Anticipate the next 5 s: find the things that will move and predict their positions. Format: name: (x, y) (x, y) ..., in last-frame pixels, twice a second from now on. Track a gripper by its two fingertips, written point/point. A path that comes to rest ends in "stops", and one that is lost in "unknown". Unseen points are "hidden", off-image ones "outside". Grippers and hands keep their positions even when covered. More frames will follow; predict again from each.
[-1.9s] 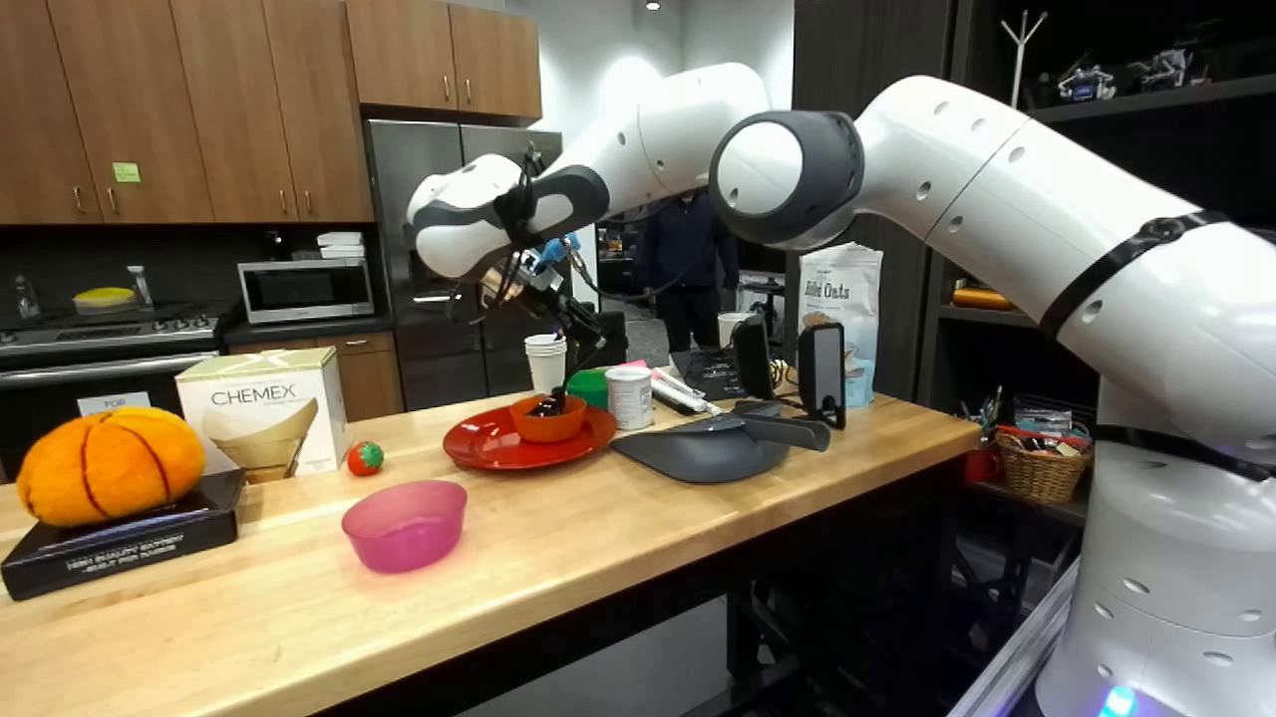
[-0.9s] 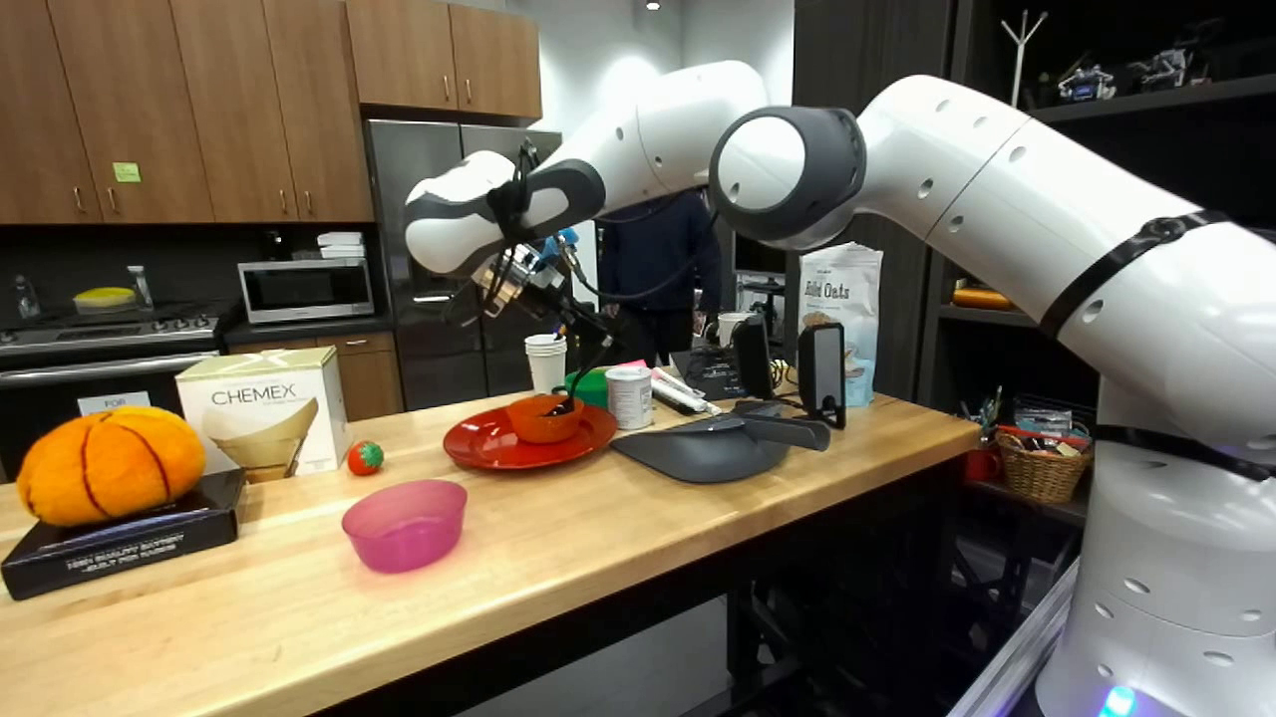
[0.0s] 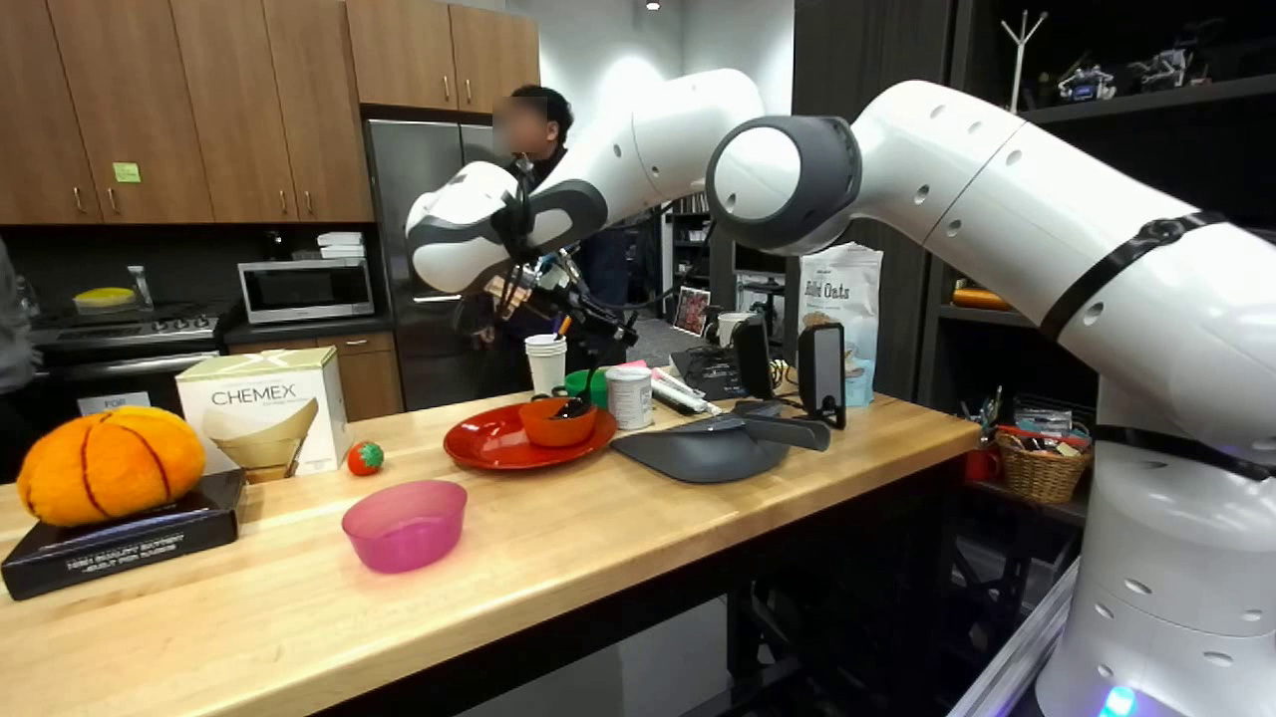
black spoon: (588, 380) (564, 379) (564, 378) (583, 380) (596, 376) (591, 375) (559, 377) (547, 380) (563, 380) (574, 379) (563, 378)
small orange pot: (558, 420) (545, 417) (540, 416) (551, 420) (560, 422) (558, 420) (544, 418) (526, 416) (529, 418) stops
gripper: (636, 335)/(638, 339) (609, 344)/(612, 349) (609, 353)/(611, 357) (626, 346)/(628, 348) (641, 327)/(644, 330) (633, 328)/(636, 332) (600, 341)/(603, 346) (588, 348)/(592, 353) (609, 350)/(612, 354) (619, 346)/(622, 350) (606, 344)/(610, 349)

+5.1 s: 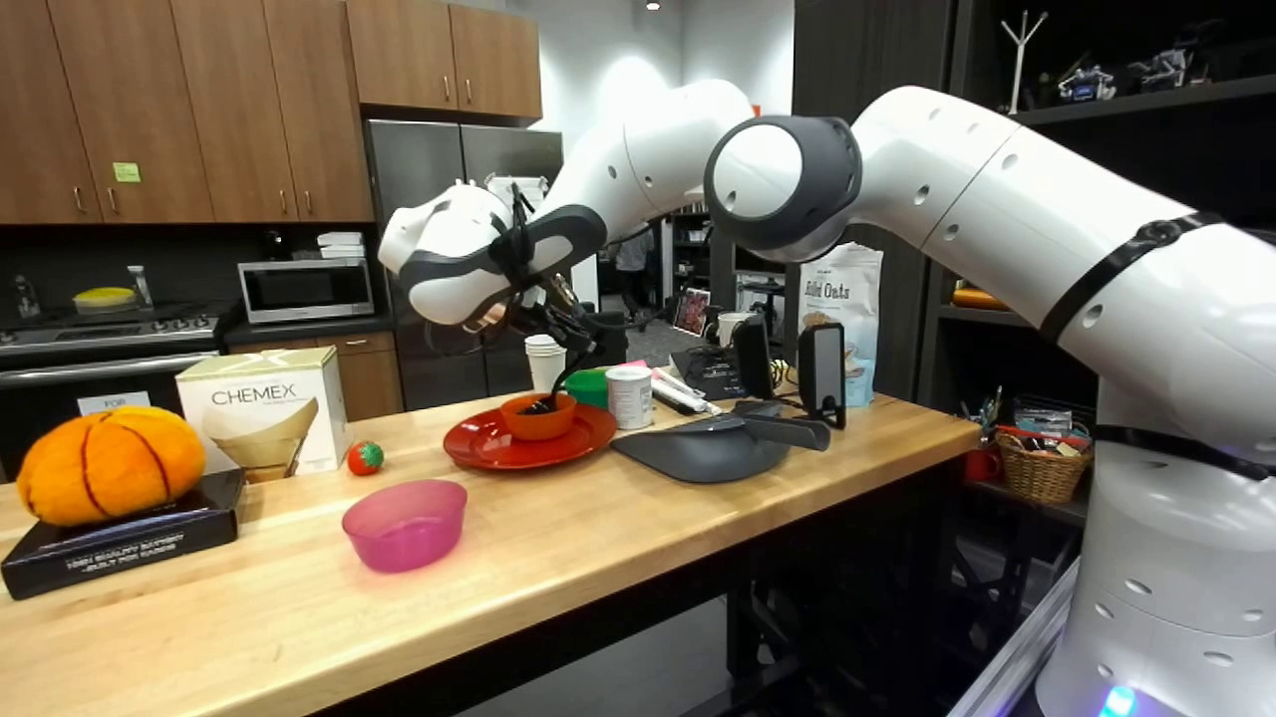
black spoon: (560, 378) (543, 380) (548, 380) (575, 380) (591, 377) (581, 372) (555, 379) (547, 380) (569, 380) (576, 377) (561, 375)
gripper: (603, 345)/(607, 350) (586, 349)/(590, 354) (594, 344)/(598, 348) (617, 339)/(622, 341) (634, 326)/(638, 328) (621, 328)/(626, 332) (595, 349)/(599, 353) (589, 353)/(593, 357) (612, 346)/(617, 349) (619, 331)/(624, 335) (604, 335)/(608, 340)

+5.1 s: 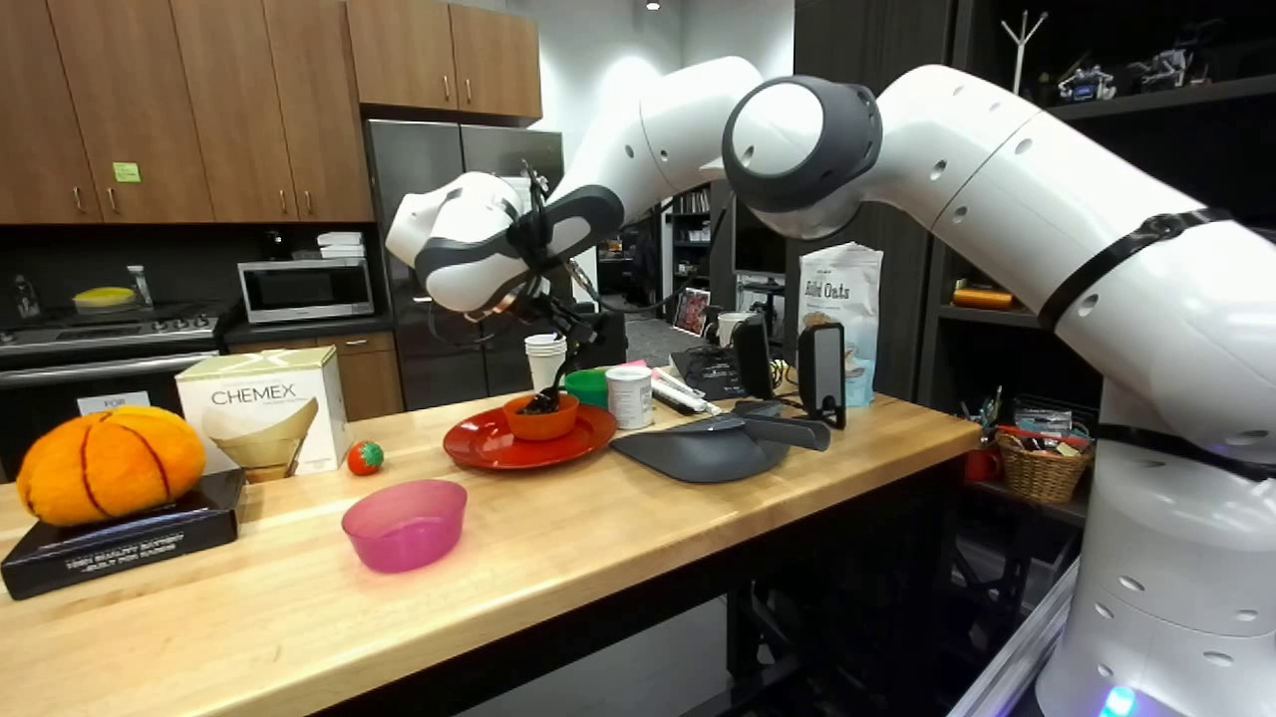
black spoon: (558, 374) (536, 382) (540, 382) (563, 382) (564, 380) (536, 382) (538, 384) (549, 383) (555, 380) (546, 380) (532, 384)
small orange pot: (540, 416) (516, 418) (509, 420) (523, 424) (536, 422) (518, 420) (509, 422) (512, 423) (526, 421) (525, 419) (510, 420)
gripper: (601, 336)/(606, 341) (581, 346)/(585, 352) (578, 357)/(583, 361) (605, 345)/(611, 348) (606, 336)/(612, 339) (579, 346)/(585, 350) (573, 357)/(578, 362) (594, 353)/(600, 356) (603, 337)/(609, 341) (585, 341)/(591, 346) (575, 353)/(581, 358)

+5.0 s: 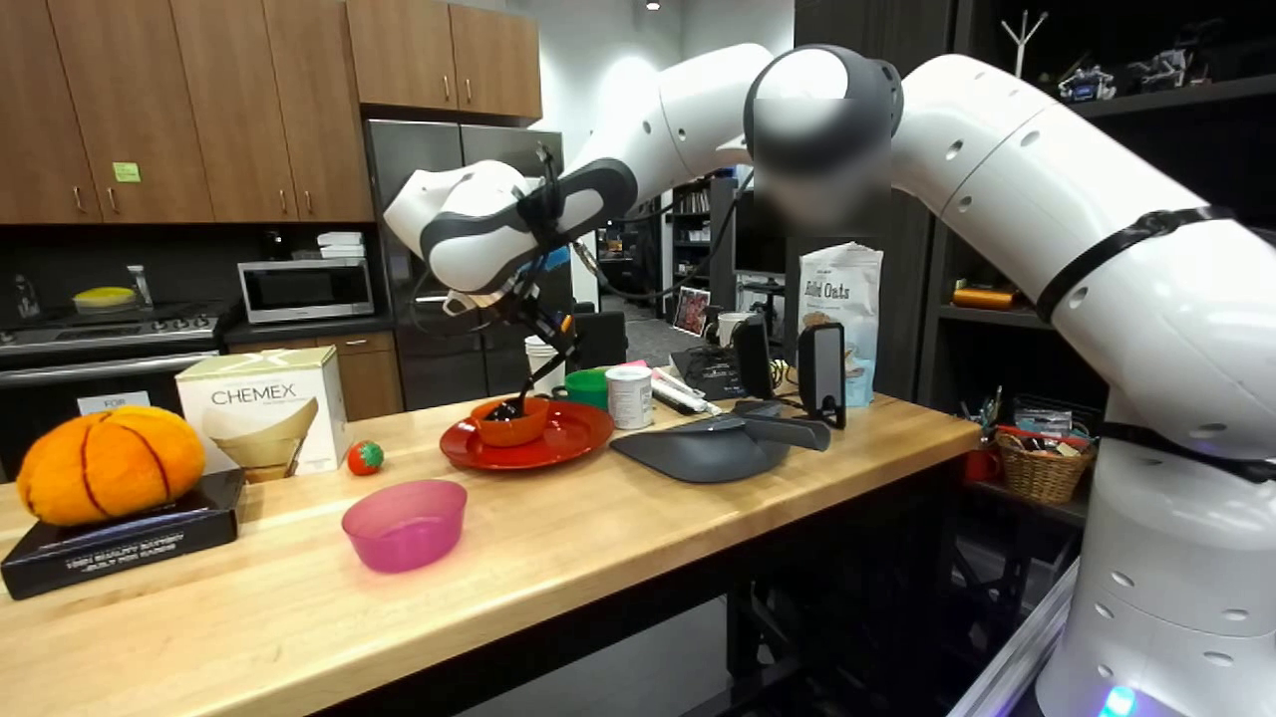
black spoon: (532, 384) (543, 384) (548, 384) (540, 380) (532, 368) (534, 350) (534, 342) stops
gripper: (575, 353)/(581, 358) (588, 359)/(594, 363) (595, 355)/(599, 360) (593, 342)/(598, 347) (590, 333)/(594, 338) (586, 320)/(590, 326) (585, 308)/(589, 314) (591, 304)/(595, 310) (585, 302)/(590, 308) (577, 295)/(584, 302) (581, 292)/(588, 299)

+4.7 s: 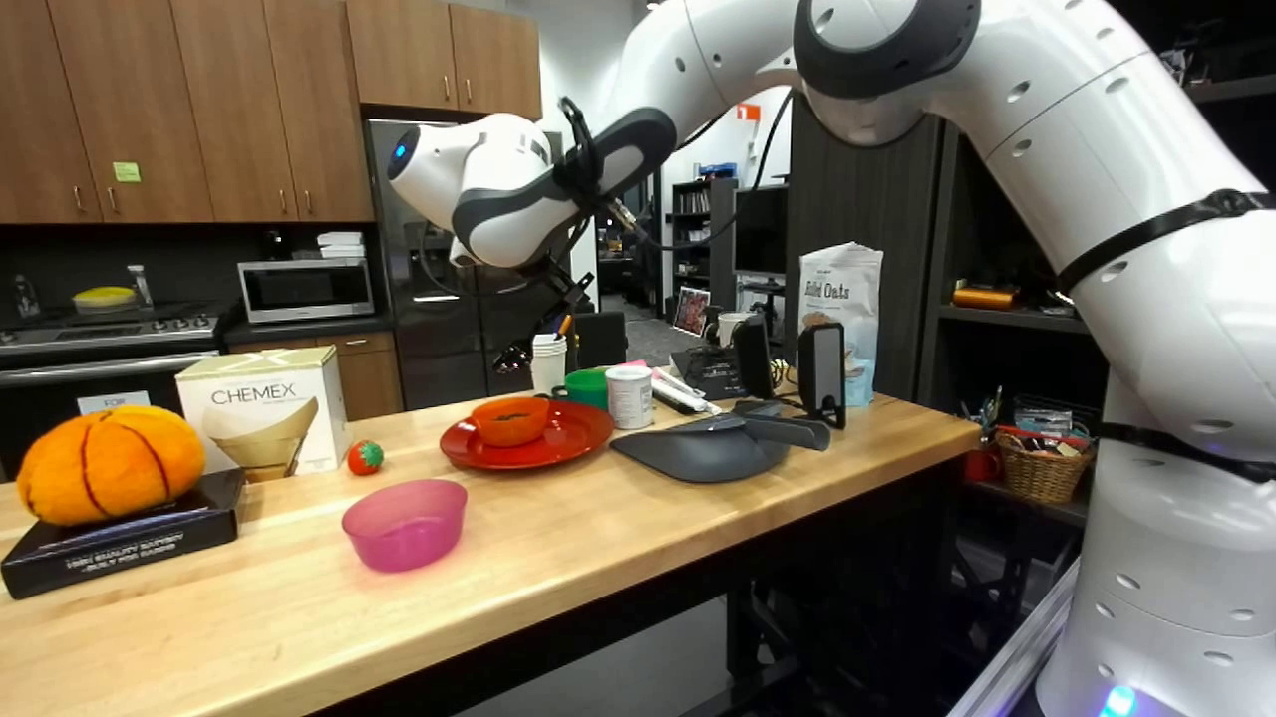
black spoon: (536, 335) (540, 332) (541, 330) (540, 329) (546, 333) (546, 336) (524, 333) (508, 328) (516, 317) (541, 290) (565, 263)
gripper: (580, 293)/(586, 299) (583, 289)/(590, 296) (580, 280)/(588, 288) (576, 277)/(584, 285) (597, 292)/(603, 300) (602, 312)/(604, 319) (584, 330)/(581, 333) (568, 328)/(563, 330) (576, 318)/(570, 321) (595, 288)/(588, 291) (617, 270)/(609, 273)

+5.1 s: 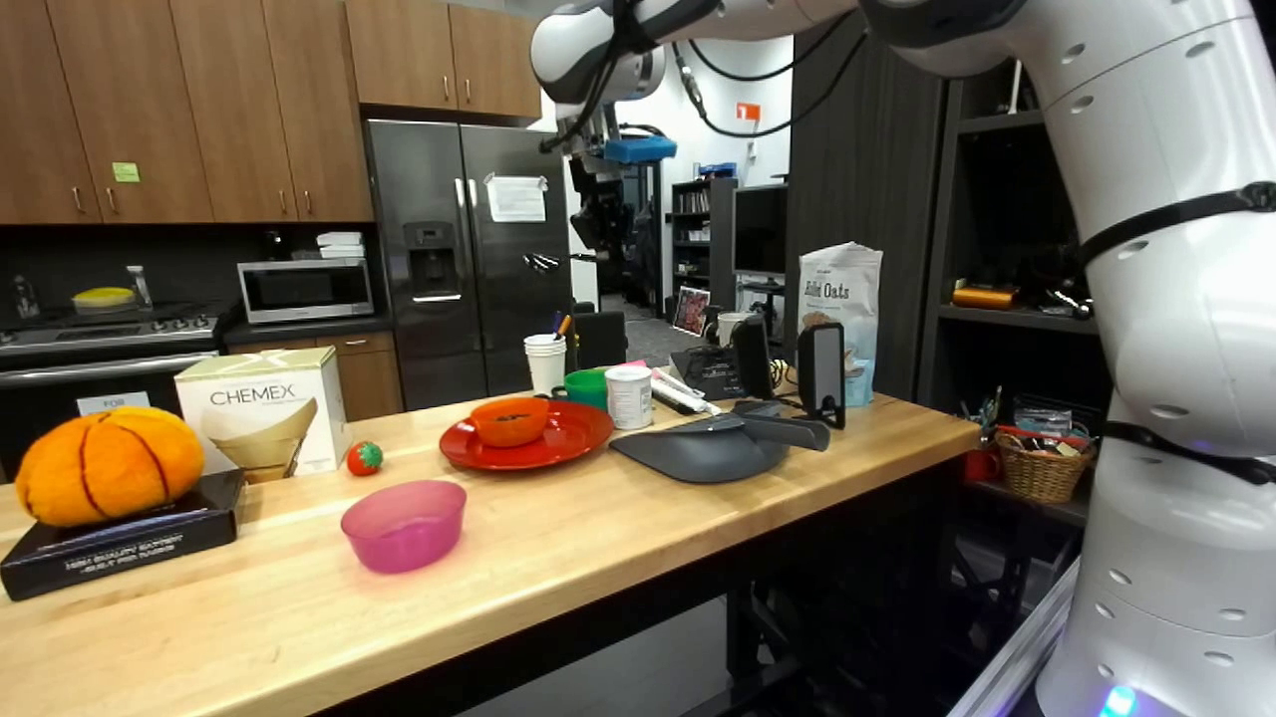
black spoon: (568, 259) (601, 277) (618, 301) (620, 314) (625, 334) (627, 345) (621, 348) (617, 358) (616, 366) stops
gripper: (620, 271)/(612, 274) (648, 287)/(640, 291) (670, 308)/(661, 312) (681, 320)/(673, 324) (685, 341)/(678, 345) (683, 334)/(677, 339) (672, 339)/(667, 345) (670, 347)/(665, 353) (664, 355)/(661, 361) (663, 366)/(659, 372) (660, 366)/(657, 372)

